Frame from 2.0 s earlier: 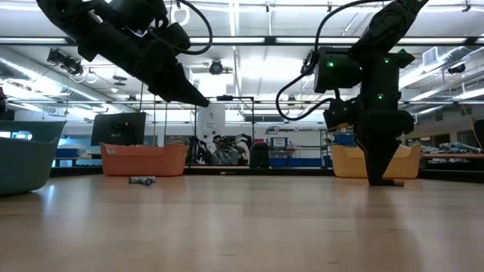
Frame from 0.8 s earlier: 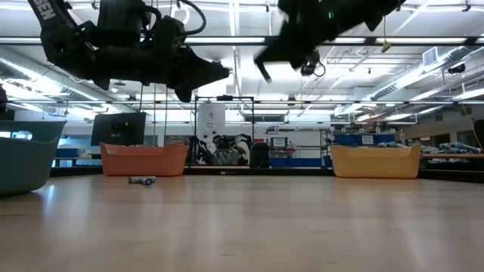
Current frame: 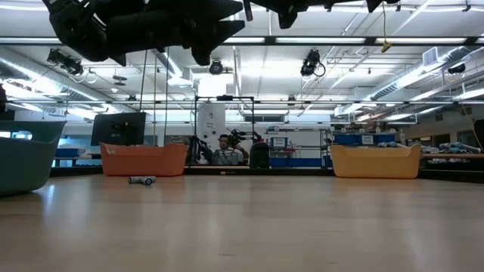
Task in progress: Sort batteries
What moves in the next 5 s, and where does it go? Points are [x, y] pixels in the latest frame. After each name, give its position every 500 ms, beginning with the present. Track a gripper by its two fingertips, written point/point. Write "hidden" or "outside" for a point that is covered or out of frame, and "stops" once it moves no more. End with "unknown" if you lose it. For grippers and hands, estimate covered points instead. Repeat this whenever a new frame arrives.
black battery: [247, 8] [248, 8] hidden hidden [244, 15] [195, 59] [158, 115] [148, 140] hidden hidden hidden
robot's left gripper: [243, 25]/[241, 8] [258, 22]/[256, 5] [256, 10]/[256, 4] [256, 10]/[256, 7] [254, 21]/[254, 19] [194, 65]/[195, 64] [154, 123]/[156, 123] [142, 154]/[144, 154] [141, 153]/[144, 154] [162, 119]/[162, 119] [159, 124]/[160, 123]
robot's right gripper: outside outside outside outside outside [267, 10]/[270, 17] [275, 45]/[277, 51] [278, 55]/[280, 60] [279, 55]/[281, 61] [279, 57]/[281, 63] [269, 82]/[271, 87]

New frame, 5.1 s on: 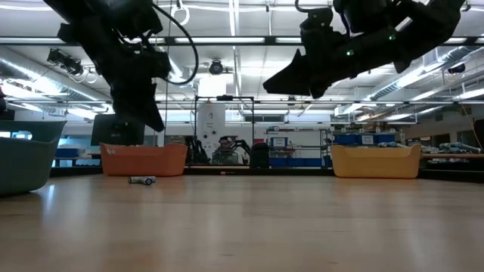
silver battery: [143, 180] [143, 180] [143, 180] [149, 177] [168, 157] [229, 74] [247, 23] [247, 17] hidden [302, 176] [320, 176]
silver battery: [141, 181] [141, 181] [143, 181] [147, 181] [151, 181] stops
robot's left gripper: [160, 129]/[161, 128] [153, 165]/[157, 163] [146, 182]/[150, 183] [145, 185]/[146, 186] [172, 161]/[172, 161] [238, 60]/[239, 59] [249, 18]/[249, 17] [249, 10]/[249, 8] [249, 9]/[249, 9] [249, 39]/[249, 38] [229, 50]/[229, 50]
robot's right gripper: [265, 85]/[268, 89] [263, 85]/[266, 89] [263, 85]/[266, 89] [263, 85]/[266, 89] [263, 86]/[266, 90] [257, 68]/[258, 75] [246, 26]/[248, 36] [243, 22]/[244, 28] [243, 26]/[243, 26] [255, 98]/[256, 99] [294, 148]/[298, 148]

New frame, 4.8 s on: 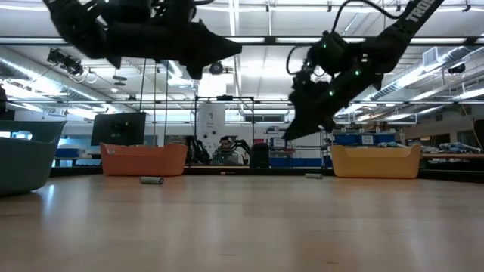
silver battery: [314, 176] [328, 175] [330, 175] [330, 175] [330, 175] [330, 175] [330, 175] [332, 176] [334, 176] [334, 177] [330, 178]
robot's left gripper: [241, 50]/[241, 49] [222, 54]/[222, 54] [222, 57]/[222, 56] [222, 64]/[222, 63] [222, 63]/[222, 62] [222, 64]/[222, 63] [222, 64]/[222, 64] [222, 65]/[222, 65] [222, 65]/[222, 64] [221, 66]/[221, 66] [221, 72]/[221, 71]
robot's right gripper: [282, 137]/[284, 138] [303, 151]/[308, 151] [304, 125]/[308, 125] [301, 152]/[304, 151] [314, 160]/[317, 159] [322, 167]/[324, 164] [324, 177]/[326, 175] [321, 178]/[323, 177] [320, 178]/[320, 178] [319, 158]/[319, 158] [330, 171]/[332, 170]

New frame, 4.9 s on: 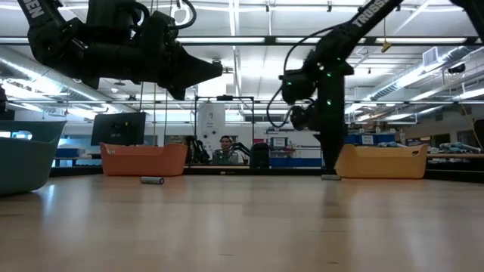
silver battery: [331, 178] [324, 178] [317, 177] [317, 174] [333, 152] [361, 127] hidden hidden hidden hidden hidden
robot's left gripper: [221, 72]/[221, 71] [221, 72]/[221, 71] [221, 72]/[221, 72] [221, 72]/[221, 72] [221, 72]/[221, 71] [221, 71]/[221, 71] [221, 73]/[220, 73] [214, 113]/[214, 112] [160, 149]/[160, 149] [144, 162]/[136, 163] [149, 166]/[139, 169]
robot's right gripper: [328, 167]/[330, 167] [327, 182]/[329, 180] [324, 181]/[325, 181] [325, 177]/[326, 176] [321, 148]/[321, 148] [361, 130]/[364, 130] [375, 161]/[378, 161] [372, 152]/[377, 151] [343, 109]/[347, 110] [327, 105]/[330, 107] [323, 104]/[326, 106]

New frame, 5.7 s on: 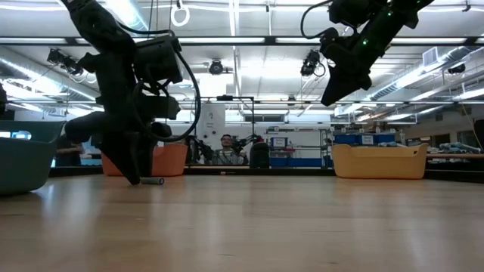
silver battery: [152, 181] [164, 180] [175, 180] [187, 180] [191, 179] [194, 179] [215, 179] [247, 180] [280, 181] [305, 181] [314, 181]
robot's left gripper: [144, 185]/[133, 187] [150, 183]/[149, 183] [160, 174]/[159, 175] [170, 169]/[170, 169] [185, 162]/[184, 162] [188, 181]/[188, 181] [196, 170]/[196, 170] [217, 156]/[220, 155] [237, 126]/[238, 125] stops
robot's right gripper: [322, 103]/[325, 105] [318, 100]/[320, 102] [303, 79]/[304, 82] [306, 97]/[305, 100] [297, 81]/[296, 85] [296, 80]/[295, 84] [296, 80]/[296, 84] [296, 121]/[296, 124] [299, 154]/[300, 157] [307, 165]/[307, 164] [319, 176]/[319, 174]

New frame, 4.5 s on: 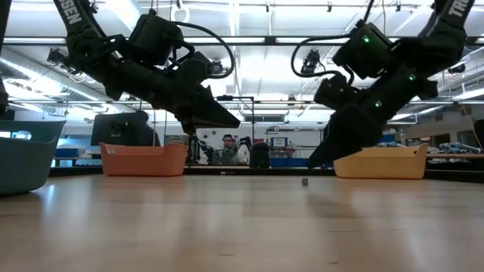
silver battery: [305, 181] [314, 181] [314, 181] hidden [315, 172] [316, 126] [346, 81] [362, 110] hidden hidden hidden
robot's right gripper: [307, 165]/[307, 164] [319, 176]/[319, 174] [317, 180]/[316, 178] [310, 189]/[311, 187] [313, 183]/[312, 182] [310, 127]/[312, 131] [337, 82]/[345, 85] [354, 112]/[365, 112] [357, 143]/[369, 141] [359, 165]/[372, 162] [360, 161]/[373, 158]

